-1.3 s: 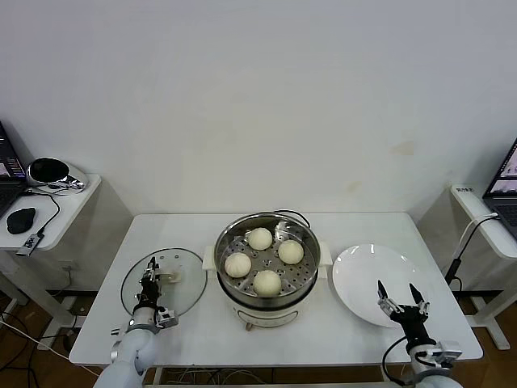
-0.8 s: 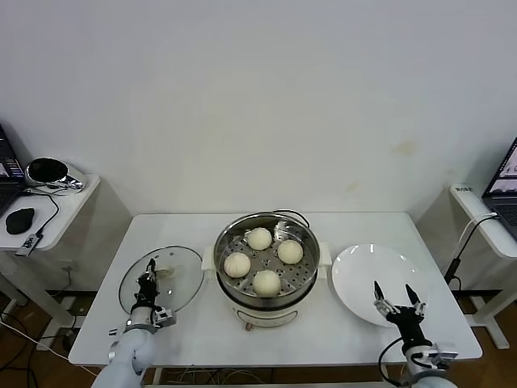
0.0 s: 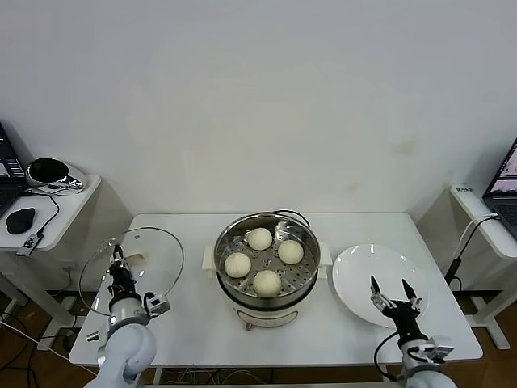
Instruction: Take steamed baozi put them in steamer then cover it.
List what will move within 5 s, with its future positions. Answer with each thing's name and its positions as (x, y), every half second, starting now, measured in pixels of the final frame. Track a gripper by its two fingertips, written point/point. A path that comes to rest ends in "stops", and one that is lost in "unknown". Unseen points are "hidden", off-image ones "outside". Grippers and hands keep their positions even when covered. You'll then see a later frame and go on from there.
glass lid with cream handle: (132, 271) (173, 255) (217, 241) (256, 244) (270, 249) (269, 252) stops
robot's left gripper: (120, 245)/(122, 246) (146, 226)/(147, 228) (206, 212)/(207, 214) (253, 211)/(253, 213) (267, 219)/(268, 222) (265, 222)/(266, 224) (262, 224)/(262, 227) (261, 224)/(261, 227) (262, 226)/(262, 228) (264, 222)/(265, 231) (266, 218)/(269, 242)
robot's right gripper: (406, 282)/(377, 278) (405, 284)/(376, 280) (407, 287)/(377, 282) (406, 290)/(377, 285) stops

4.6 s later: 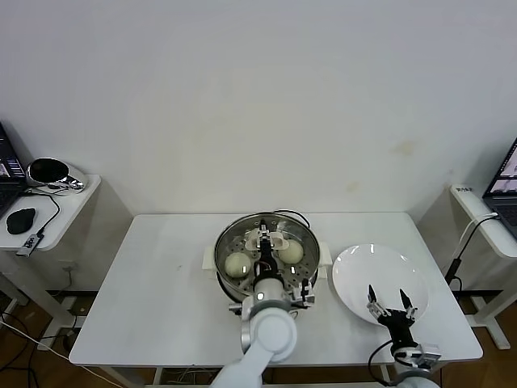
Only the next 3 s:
robot's left gripper: (265, 221)/(266, 233) (266, 219)/(269, 244) (258, 219)/(265, 245) (189, 223)/(218, 244) (163, 270)/(198, 281) (154, 294)/(191, 301) (155, 299)/(192, 304)
robot's right gripper: (403, 292)/(374, 287) (403, 292)/(374, 287) (404, 293)/(375, 288) (394, 298)/(364, 297) (389, 306)/(357, 307) (388, 305)/(356, 308) (392, 298)/(358, 301)

